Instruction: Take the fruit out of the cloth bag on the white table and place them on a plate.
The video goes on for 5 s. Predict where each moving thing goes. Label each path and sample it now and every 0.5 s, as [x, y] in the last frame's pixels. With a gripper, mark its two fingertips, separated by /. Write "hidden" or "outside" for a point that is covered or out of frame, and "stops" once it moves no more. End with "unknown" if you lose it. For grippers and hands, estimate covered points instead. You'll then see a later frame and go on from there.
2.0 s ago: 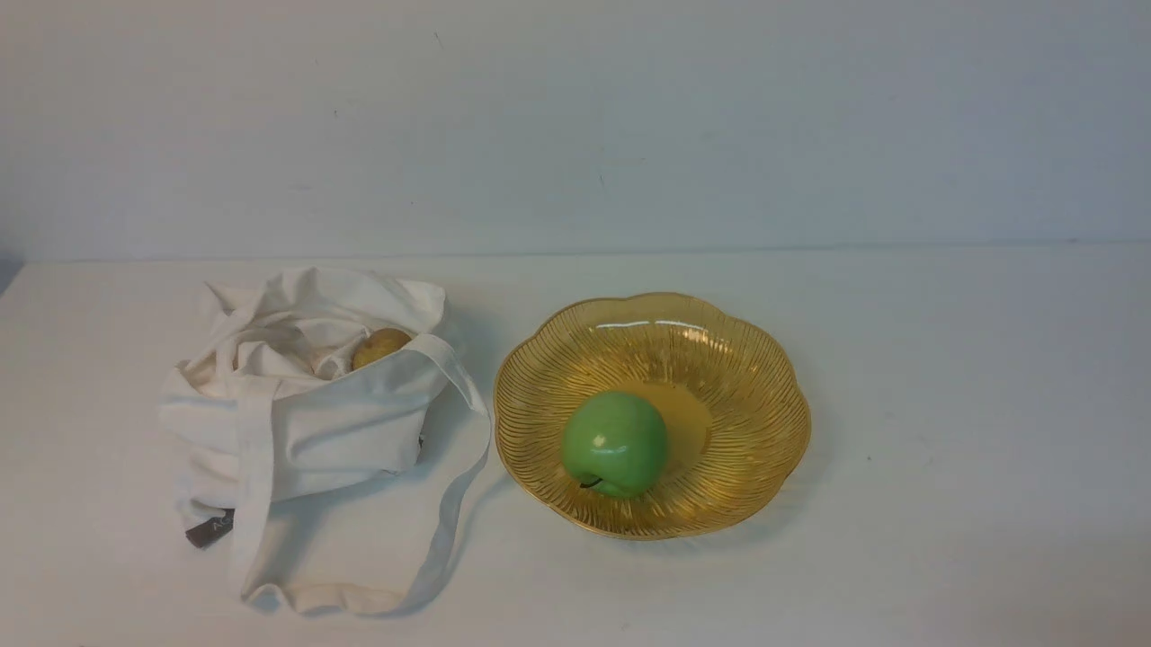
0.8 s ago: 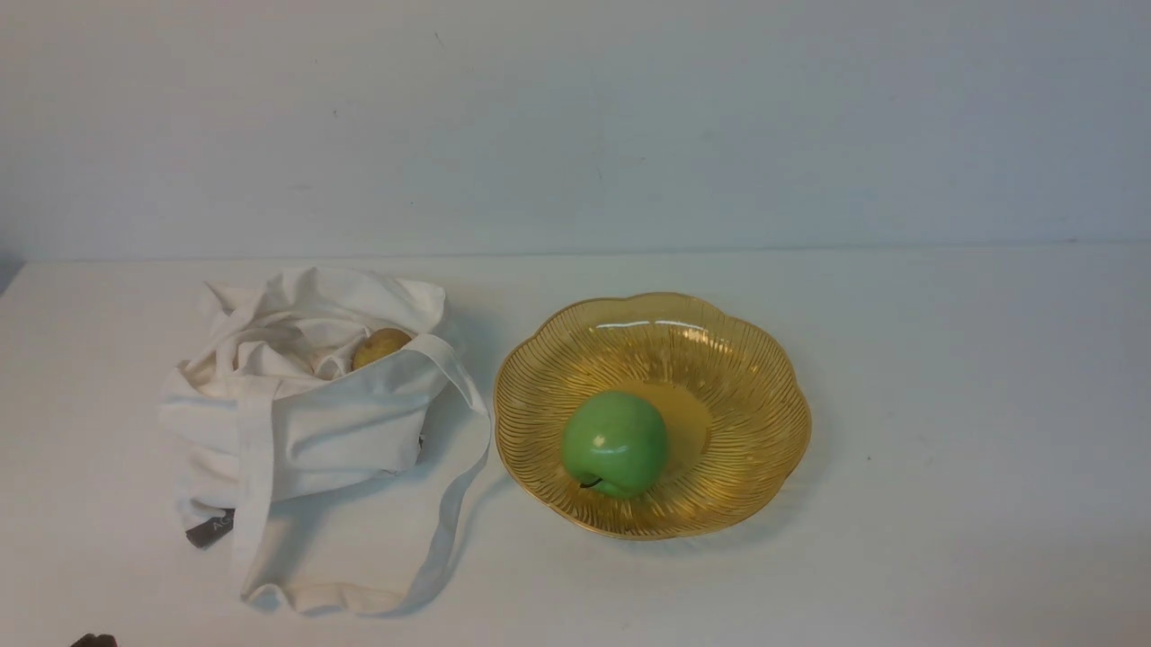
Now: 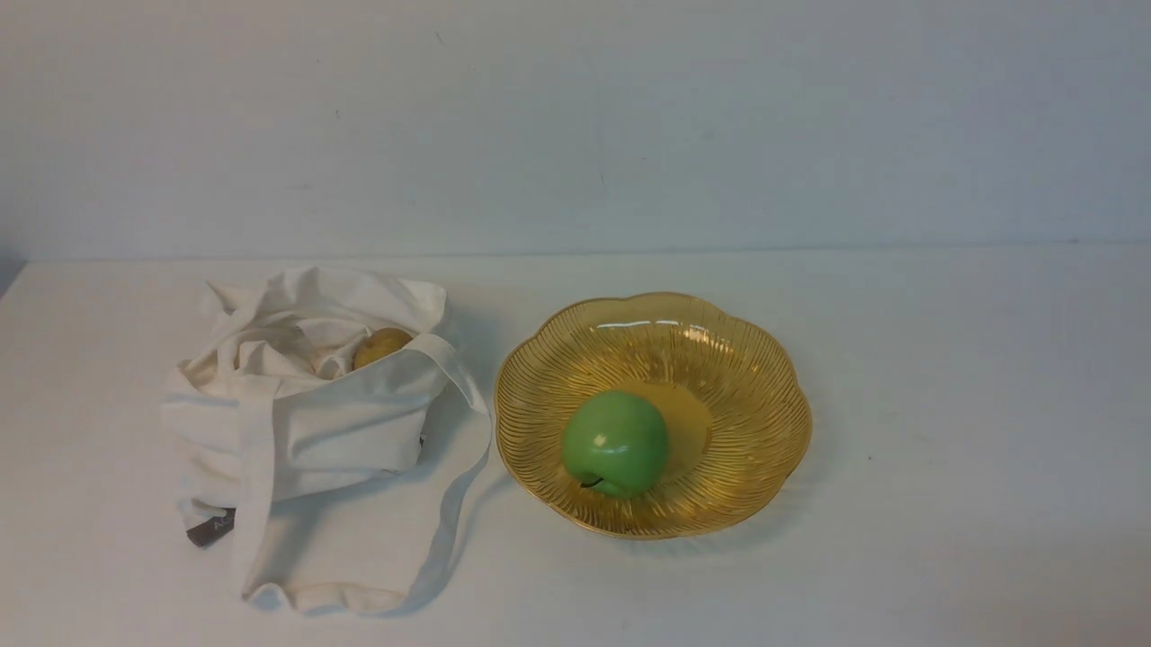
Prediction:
brown kiwi fruit: [381, 359] [381, 359] [381, 359] [381, 359] [379, 363] [376, 365] [387, 365] [395, 368] [404, 372] [406, 368] [394, 341]
white cloth bag: [309, 406] [309, 406] [309, 406] [309, 406] [309, 410] [308, 410] [315, 412] [323, 413] stops
robot's left gripper: outside [285, 272]/[285, 272] [359, 276]/[359, 276] [367, 289]/[390, 293] [351, 335]/[414, 347] [336, 346]/[400, 357] [358, 326]/[419, 349] [369, 344]/[429, 367] [387, 342]/[438, 371] [404, 367]/[437, 386] [392, 330]/[424, 348]

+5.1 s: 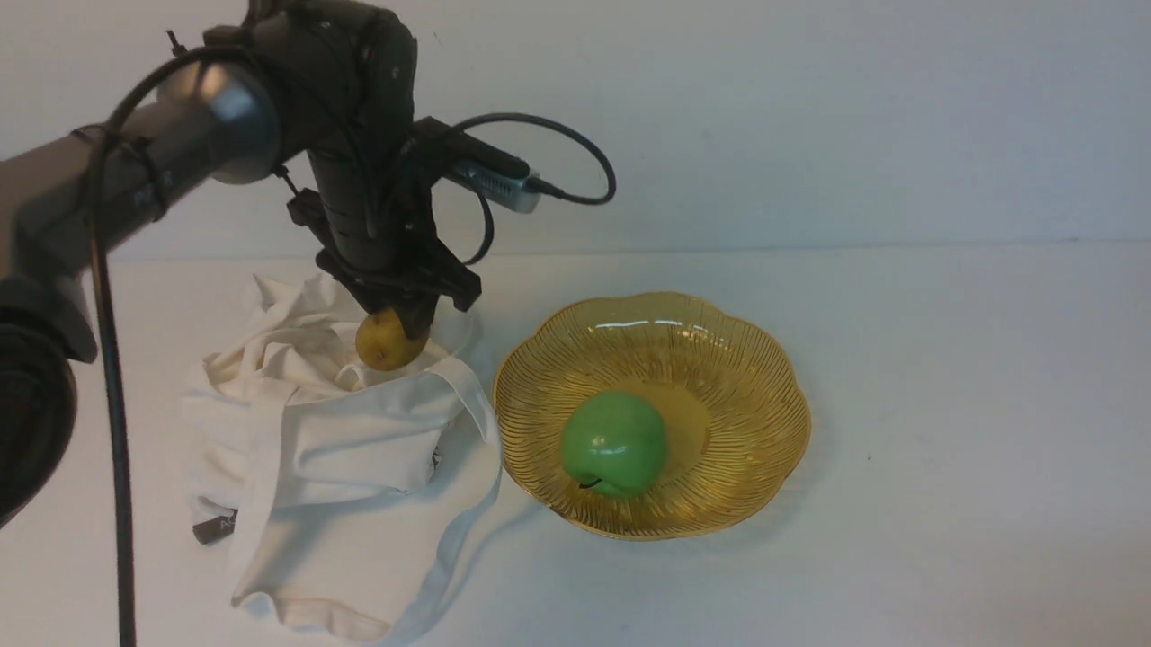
brown kiwi fruit: [392, 336] [469, 259] [666, 356] [734, 419] [739, 426] stops
robot's left gripper: [382, 309]/[414, 327] [451, 231]/[486, 241] [666, 336]/[699, 351] [660, 364]/[739, 384] [581, 149]/[587, 150] outside outside outside [29, 605]/[29, 605] outside outside

